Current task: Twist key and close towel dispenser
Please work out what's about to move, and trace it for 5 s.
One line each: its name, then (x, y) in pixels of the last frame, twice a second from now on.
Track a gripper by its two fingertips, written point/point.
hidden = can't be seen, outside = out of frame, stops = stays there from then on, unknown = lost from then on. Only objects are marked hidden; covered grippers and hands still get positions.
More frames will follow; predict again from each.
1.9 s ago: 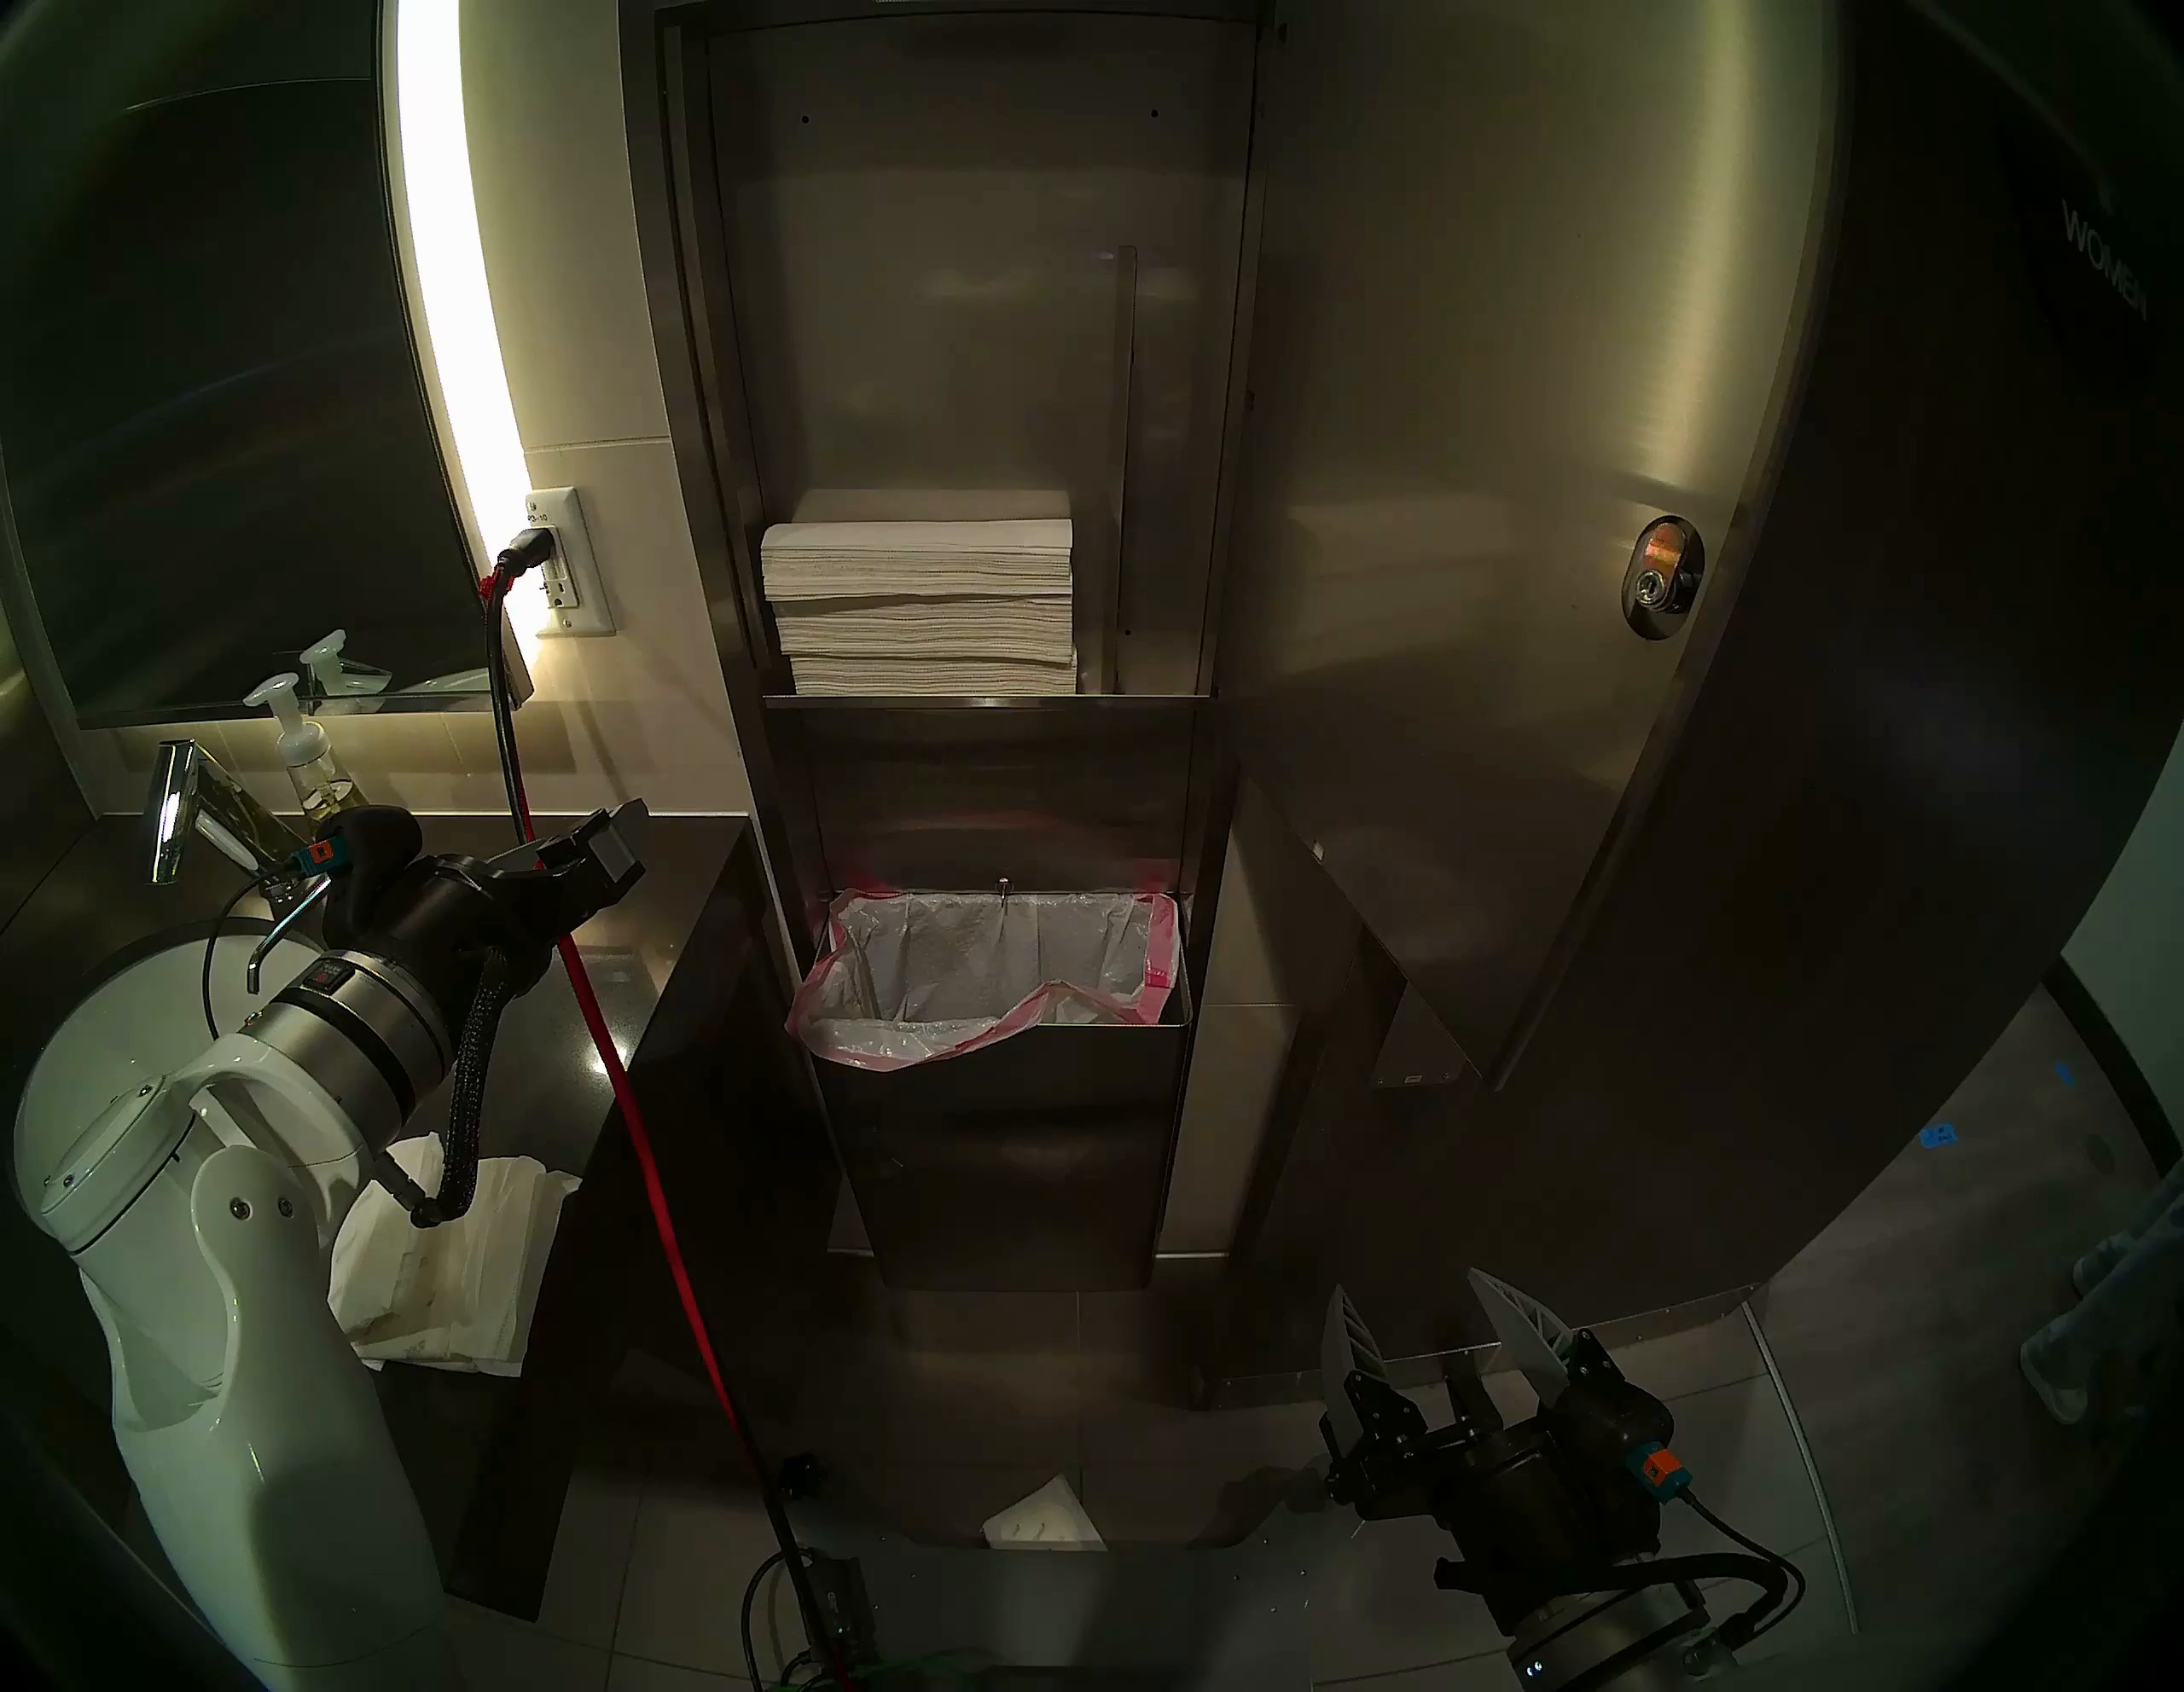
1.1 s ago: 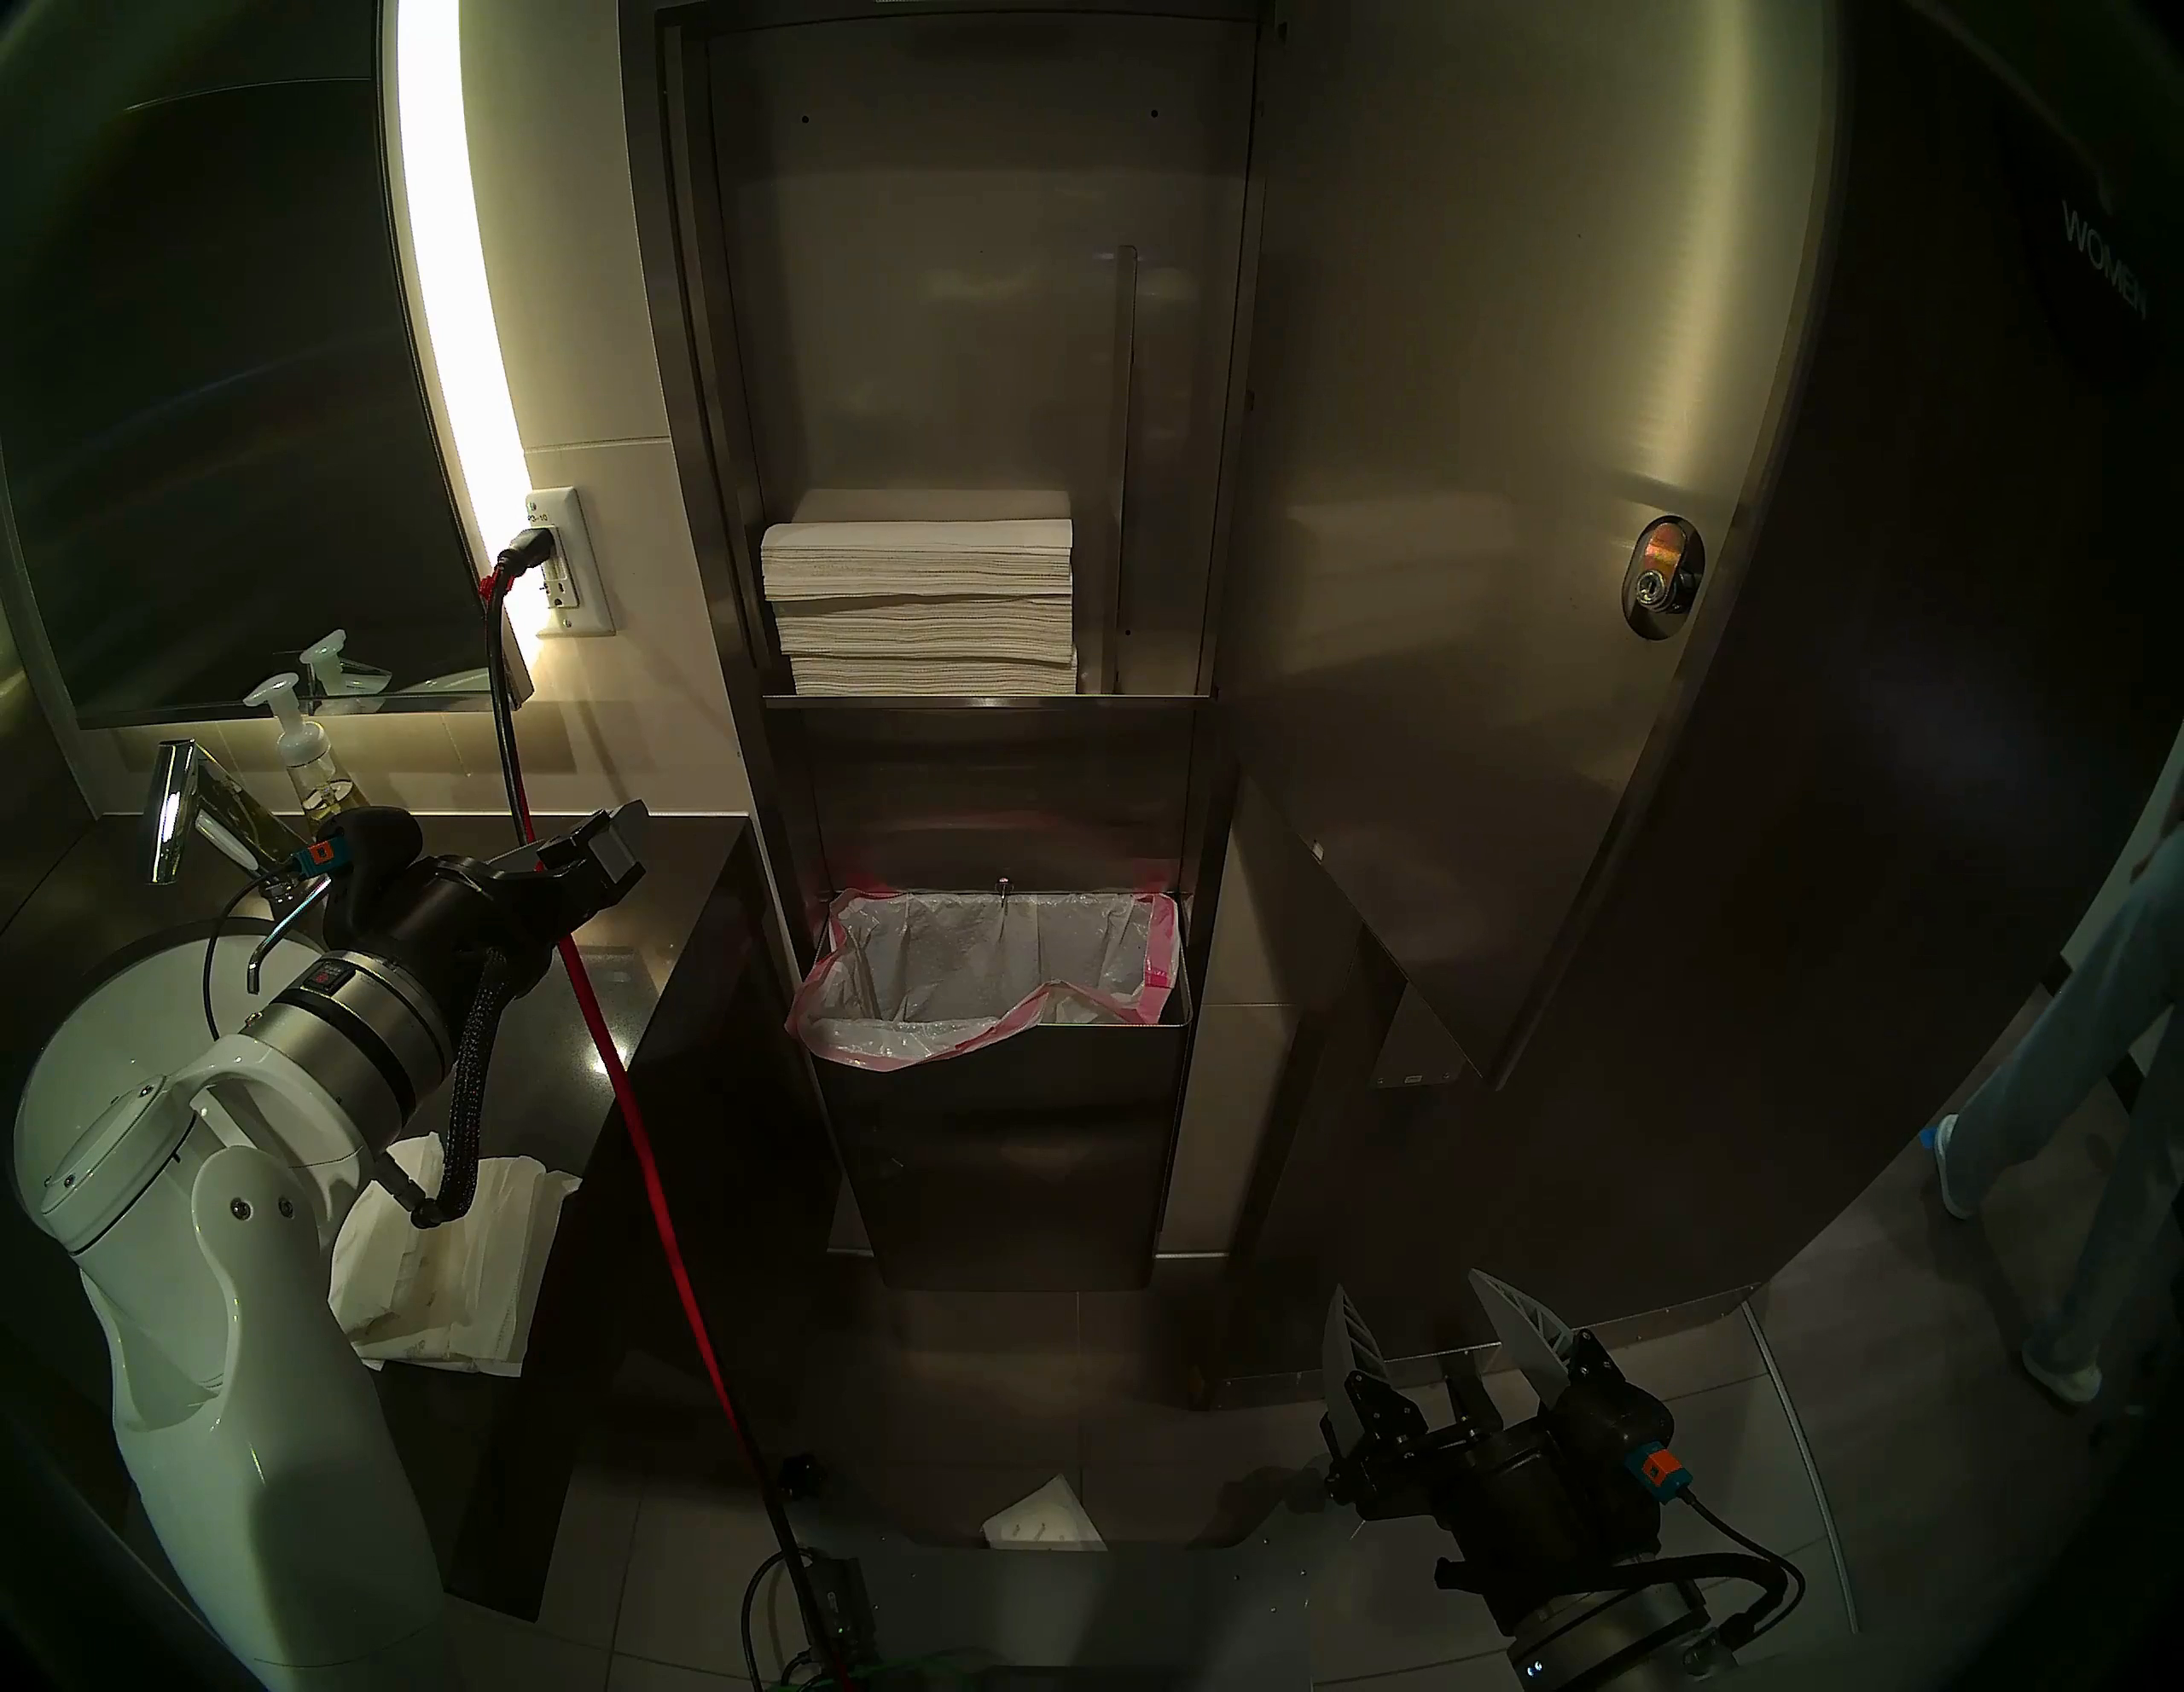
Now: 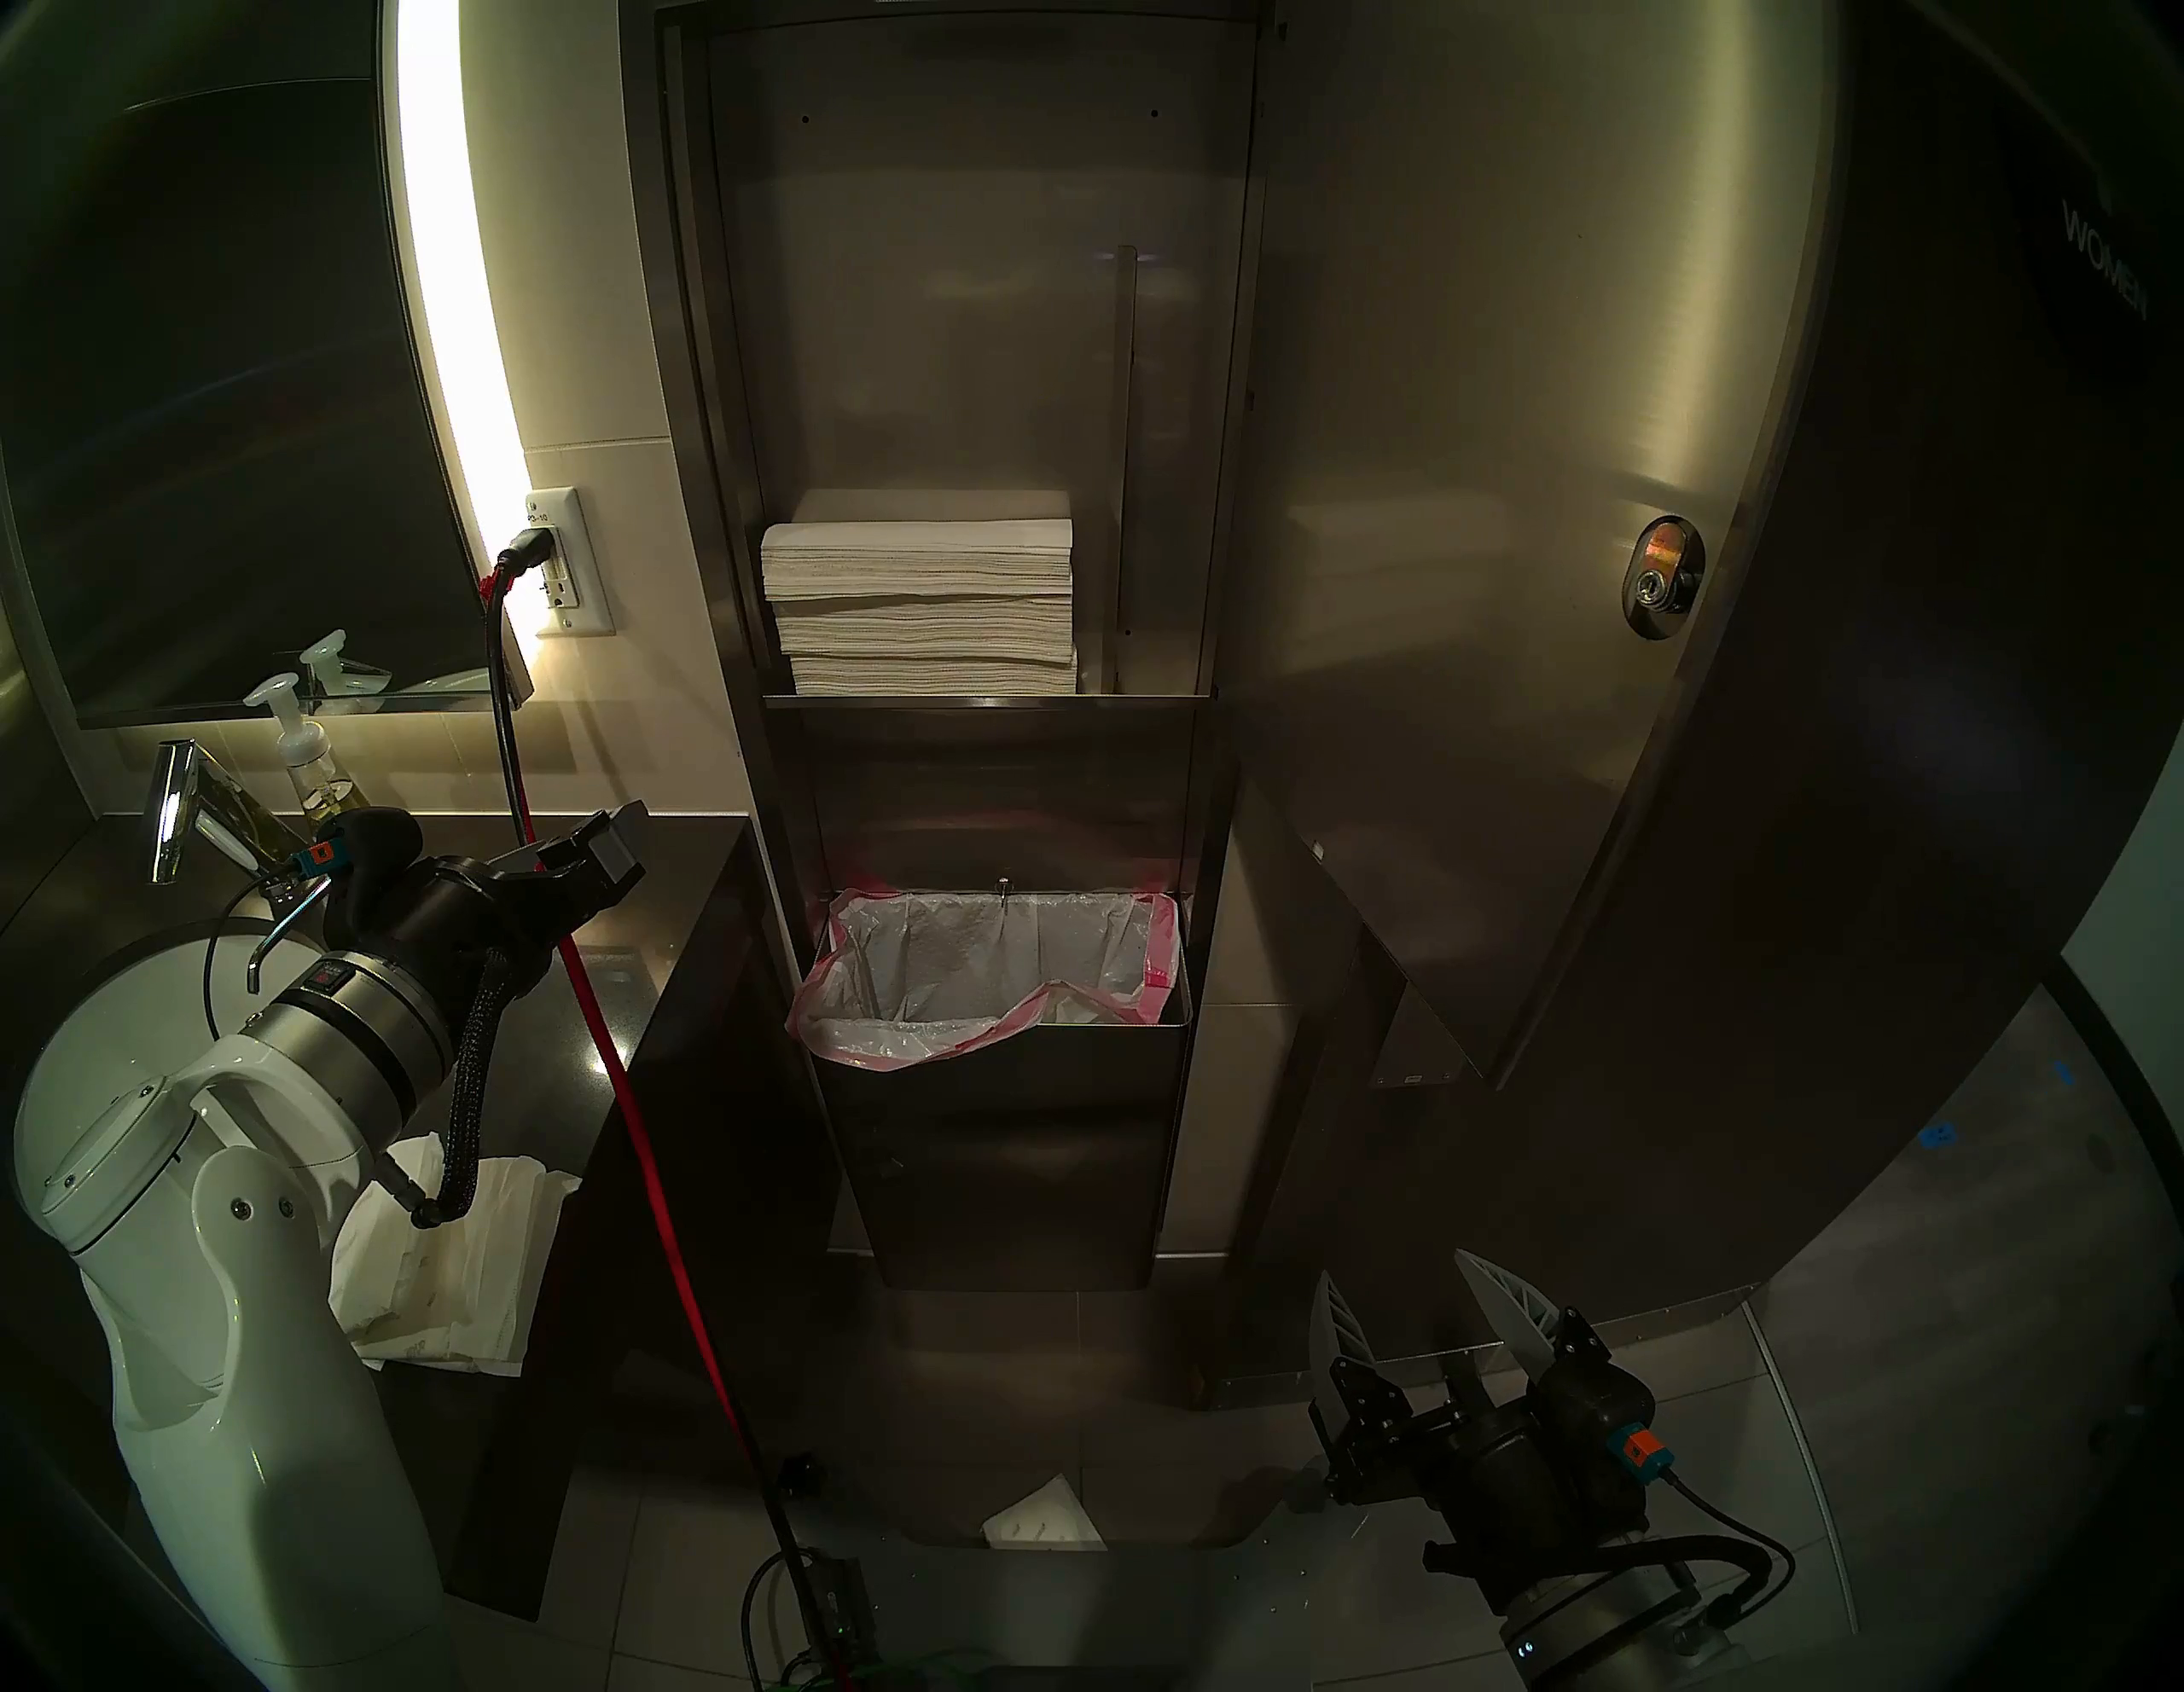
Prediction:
stainless steel dispenser door: (1525, 450) (1525, 450) (1525, 450) (1525, 450) (1525, 450) (1525, 450) (1525, 450) (1501, 455) (1441, 468) (1381, 480) (1303, 486)
robot's right gripper: (1496, 1320)/(1366, 1344) (1492, 1261)/(1363, 1287) (1540, 1227)/(1414, 1243) (1511, 1162)/(1385, 1193) (1496, 1135)/(1367, 1181) (1500, 1112)/(1367, 1160) (1522, 1082)/(1387, 1127) (1490, 1044)/(1357, 1103) (1425, 1032)/(1299, 1113) (1380, 1000)/(1258, 1097) (1284, 984)/(1169, 1096)

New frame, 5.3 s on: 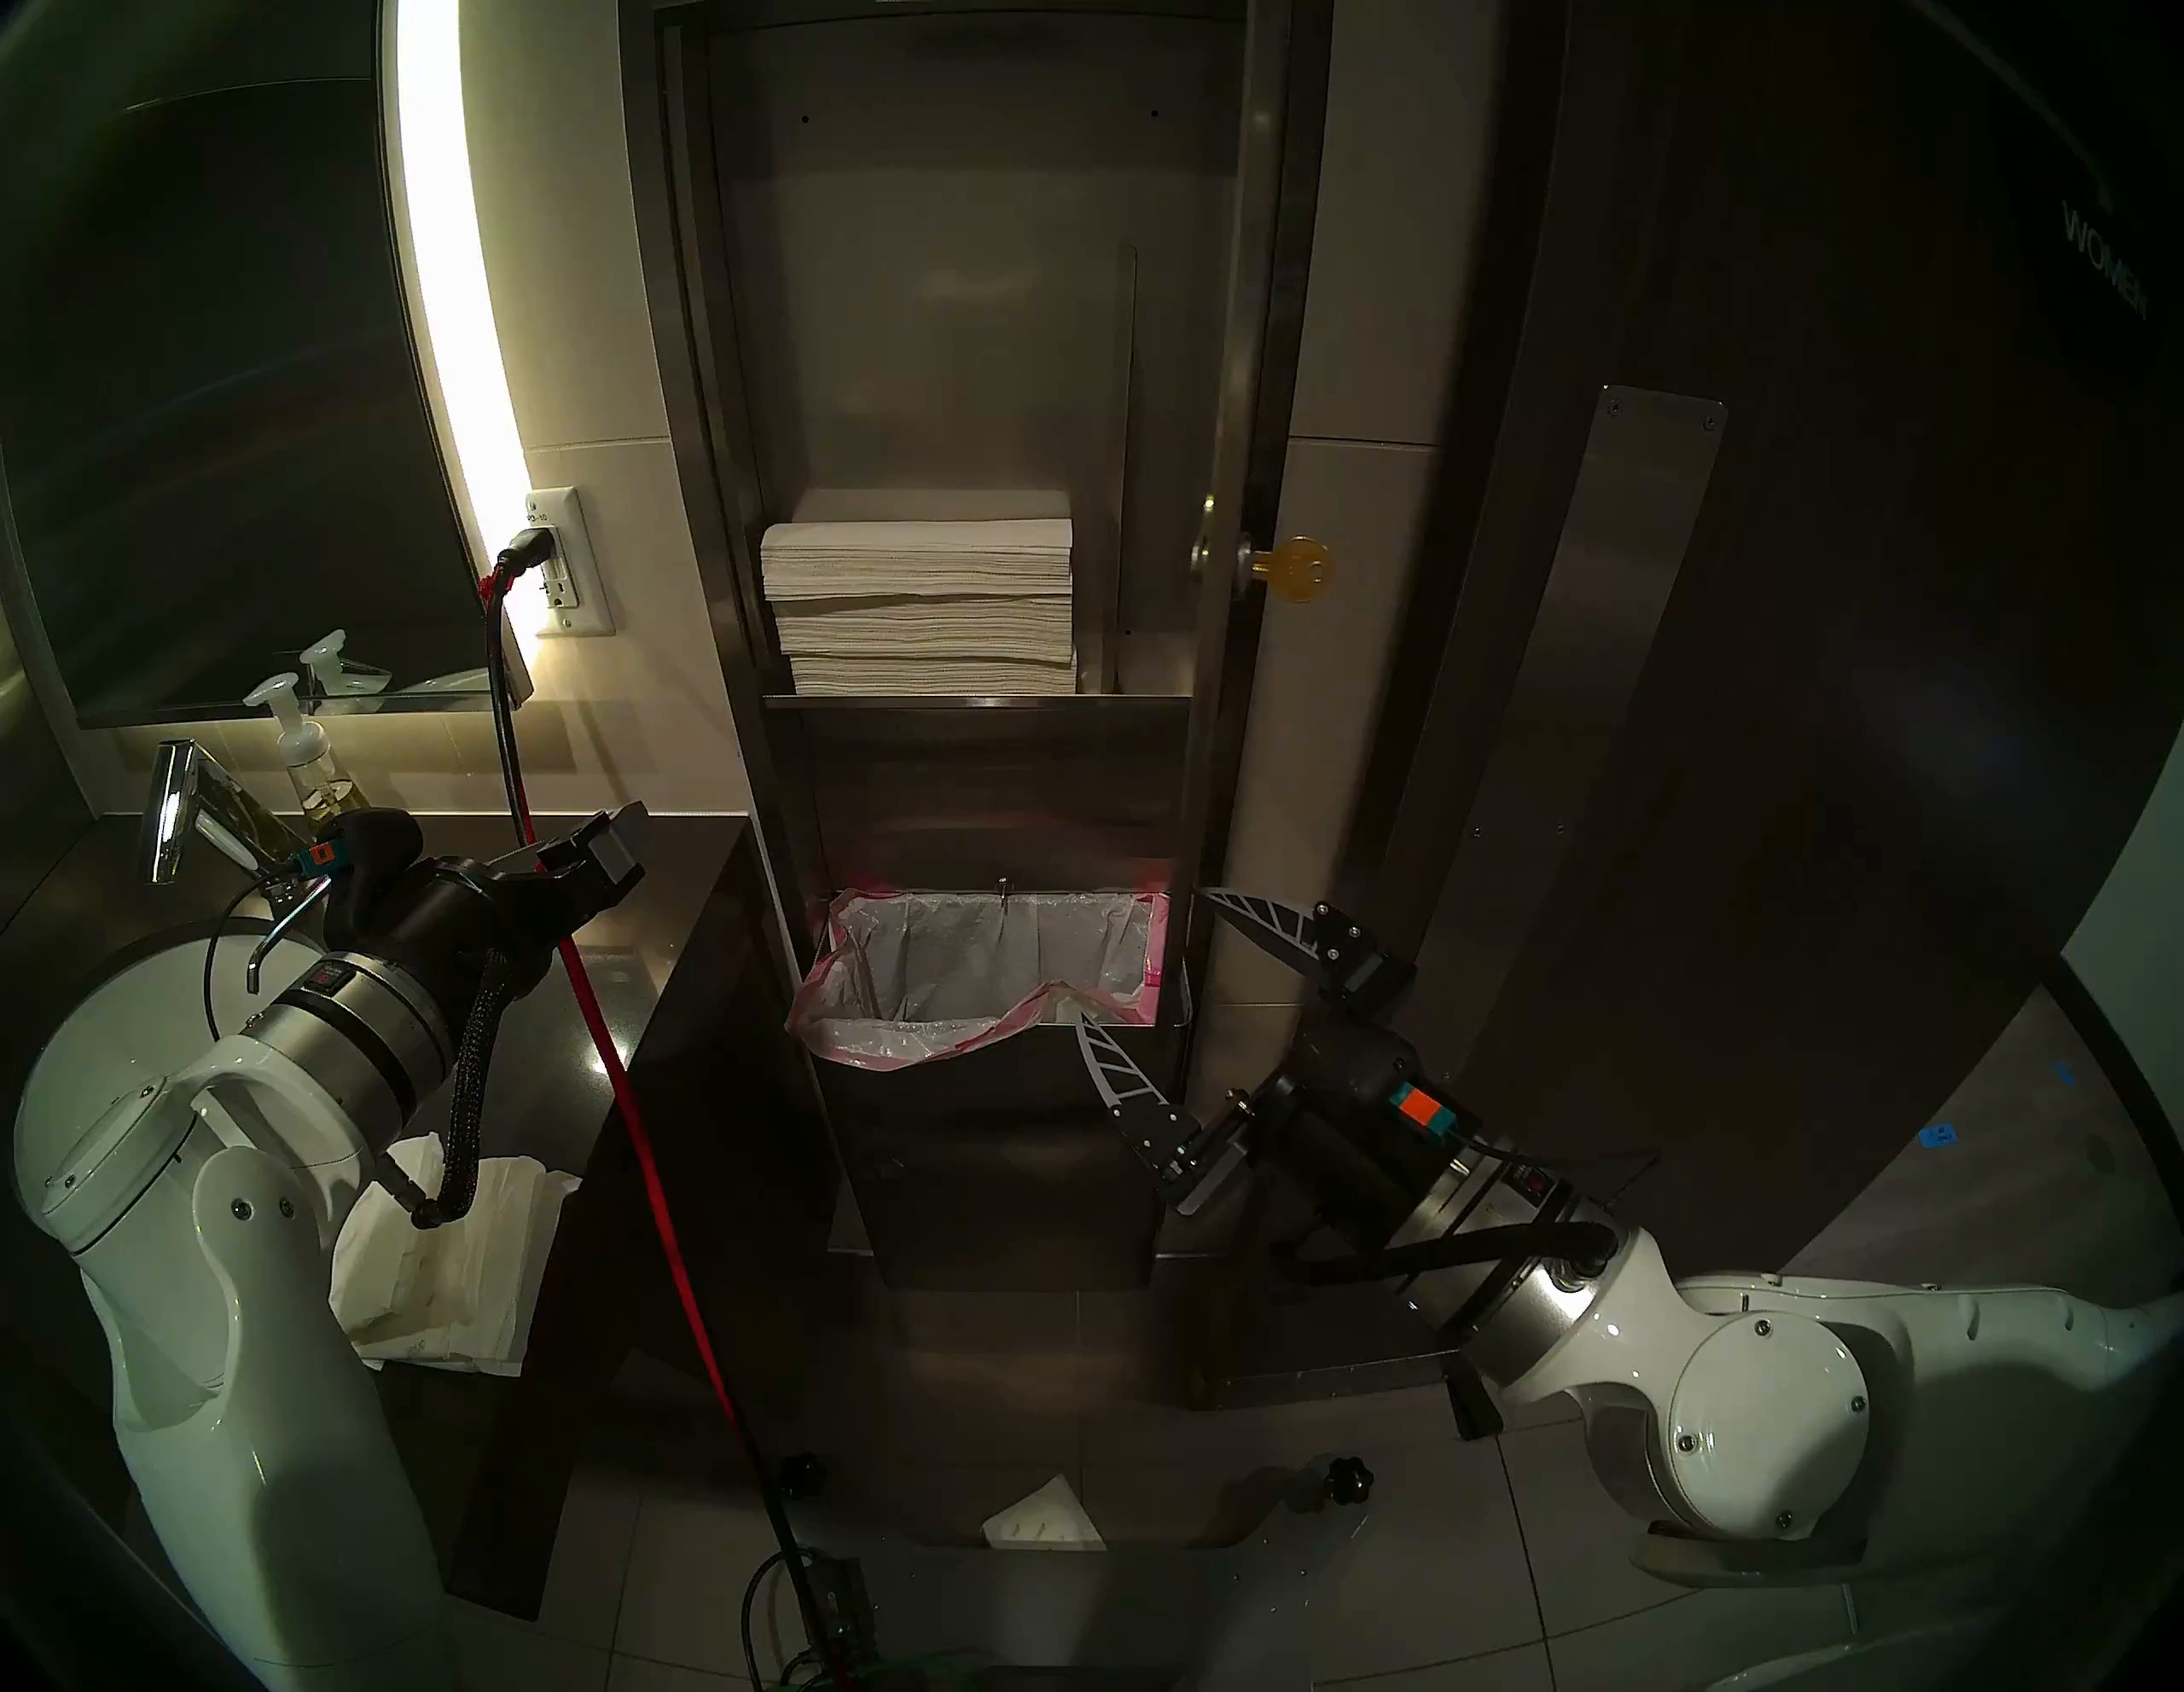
stainless steel dispenser door: (1242, 484) (1106, 471) (1053, 461) (1009, 453) (1002, 450) (994, 445) (983, 439) (971, 432) stops
small brass key: (1293, 566) (1061, 542) (964, 527) (885, 514) (874, 508) (850, 502) (798, 486) (747, 470) (706, 457) stops
robot's right gripper: (1257, 945)/(1143, 1057) (1117, 928)/(1007, 1065) (1072, 794)/(945, 912) (1110, 646)/(969, 719) (1000, 694)/(969, 708) (925, 681)/(921, 683) (948, 619)/(943, 620) (898, 600)/(895, 601) (905, 627)/(737, 663) (1042, 704)/(885, 743) (1135, 854)/(1000, 901)

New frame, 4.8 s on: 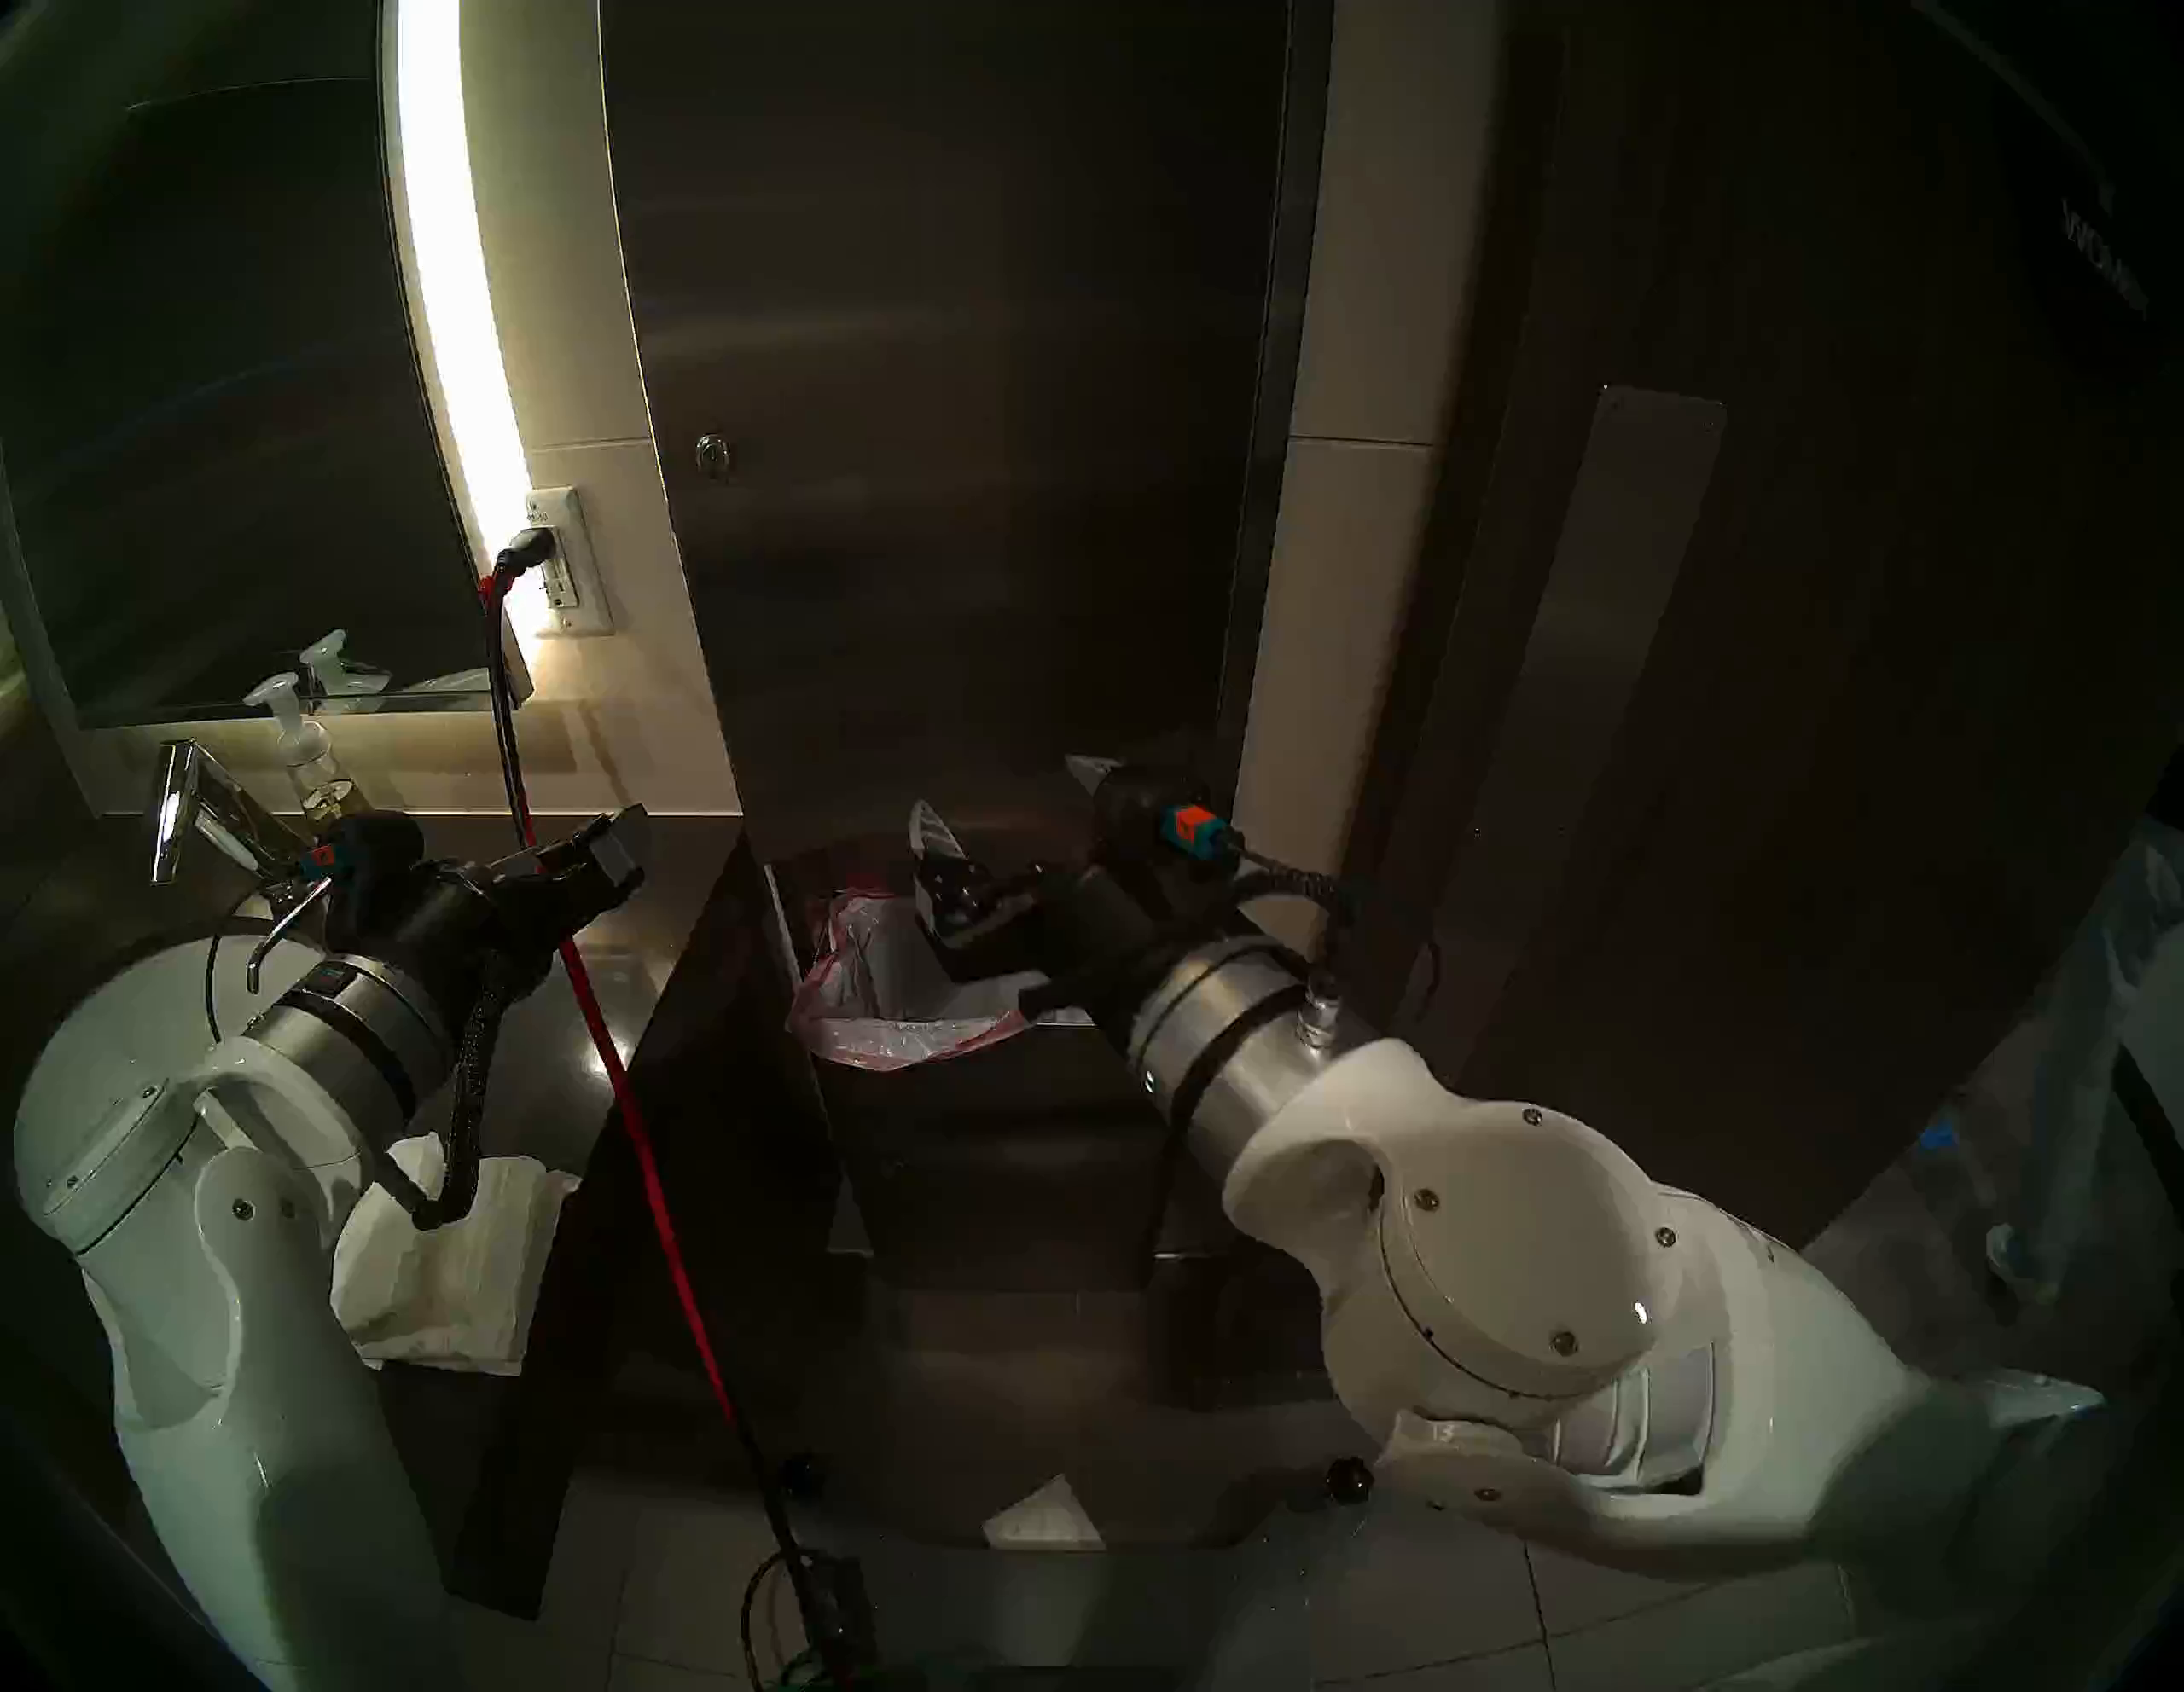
small brass key: (706, 454) (706, 454) (706, 454) (706, 454) (706, 454) (704, 451) (700, 442) (702, 420) (716, 408) (729, 403) (742, 398)
robot's left gripper: (506, 878)/(603, 840) (506, 878)/(603, 841) (504, 859)/(603, 823) (588, 767)/(592, 766) (670, 762)/(674, 761) (796, 701)/(800, 701) (794, 690)/(798, 689) (754, 657)/(758, 657) (703, 604)/(707, 603) (766, 558)/(769, 557) (775, 540)/(778, 538)
robot's right gripper: (1106, 800)/(964, 844) (1163, 913)/(1034, 964) (1170, 981)/(1046, 1041) (1174, 1025)/(1052, 1094) (1181, 1069)/(1059, 1151) (1197, 1109)/(1075, 1204) (1240, 1106)/(1116, 1198) (1278, 1110)/(1152, 1202) (1306, 1117)/(1178, 1209) (1332, 1123)/(1203, 1215) (1356, 1127)/(1227, 1220)

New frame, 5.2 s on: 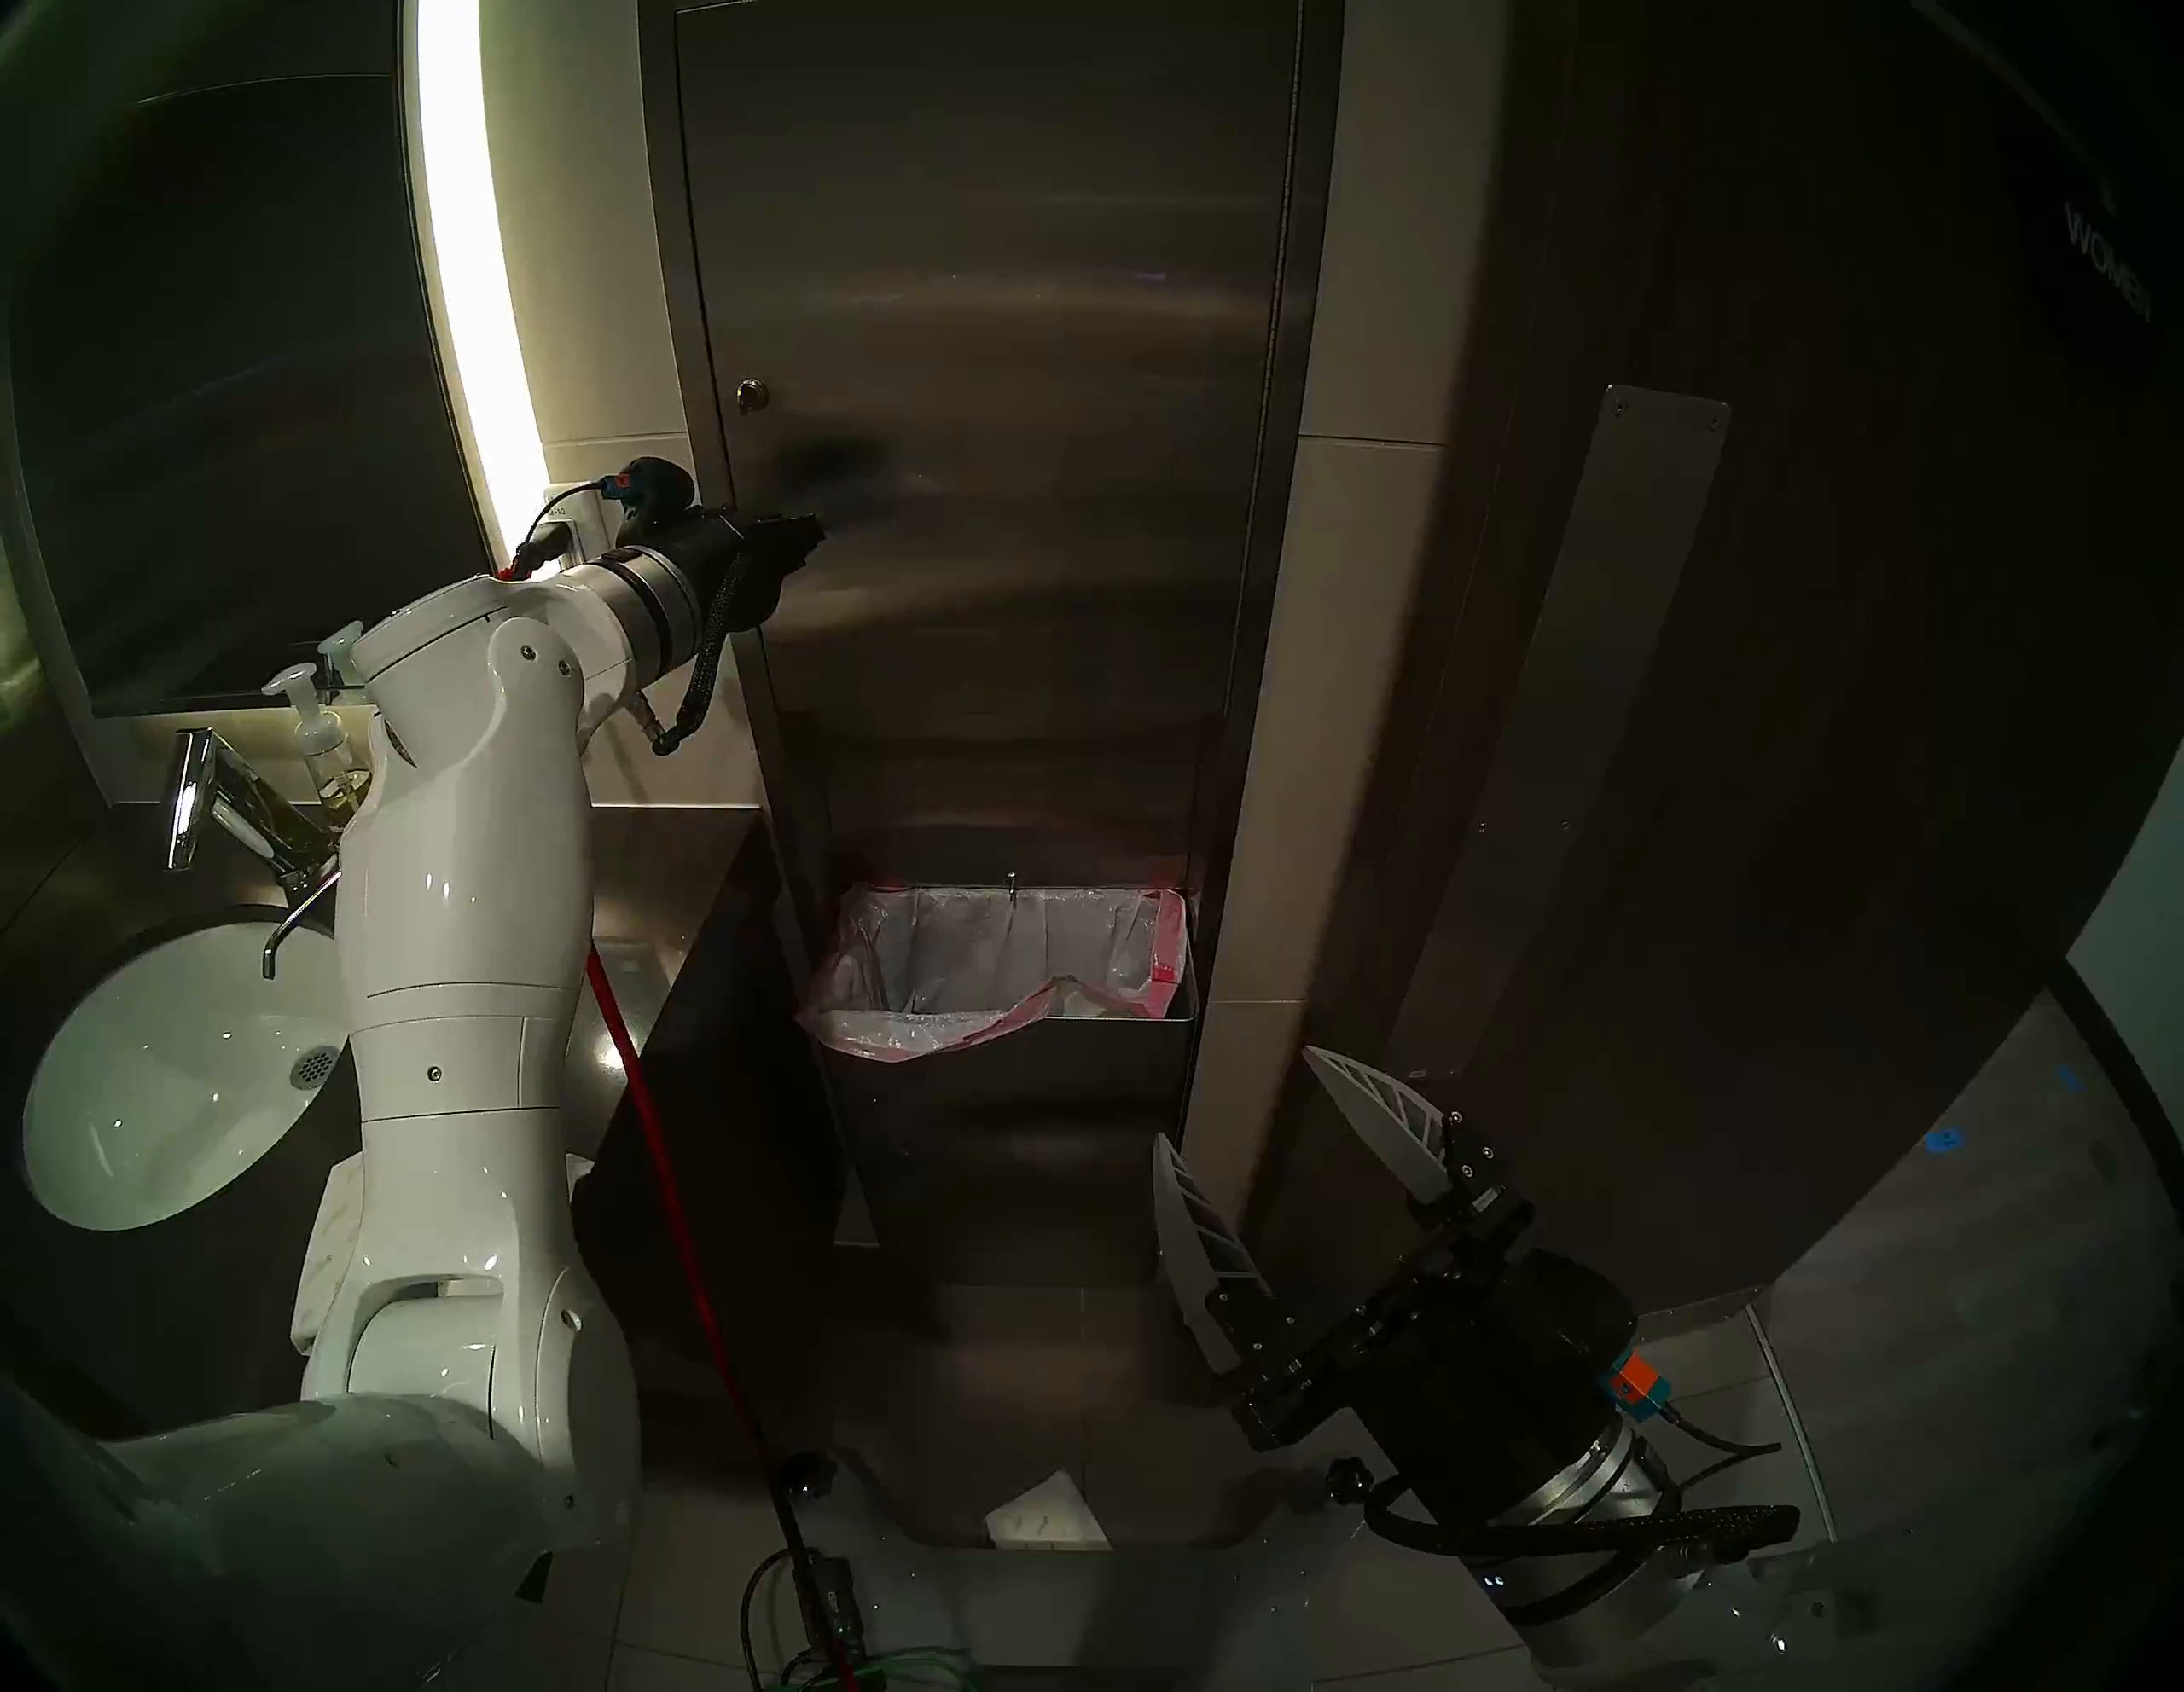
robot's left gripper: (781, 536)/(784, 535) (744, 556)/(747, 554) (702, 562)/(706, 560) (739, 549)/(742, 547) (709, 518)/(712, 516) (709, 478)/(720, 473) (686, 451)/(775, 415) (693, 428)/(788, 404) (693, 410)/(775, 395) (719, 407)/(723, 407) (717, 410)/(720, 408)
robot's right gripper: (1366, 1129)/(1235, 1223) (1386, 1134)/(1253, 1227) (1400, 1139)/(1265, 1232) (1416, 1142)/(1279, 1235) (1429, 1146)/(1291, 1239) (1441, 1148)/(1300, 1241) (1451, 1151)/(1309, 1243) (1459, 1153)/(1316, 1245) stops

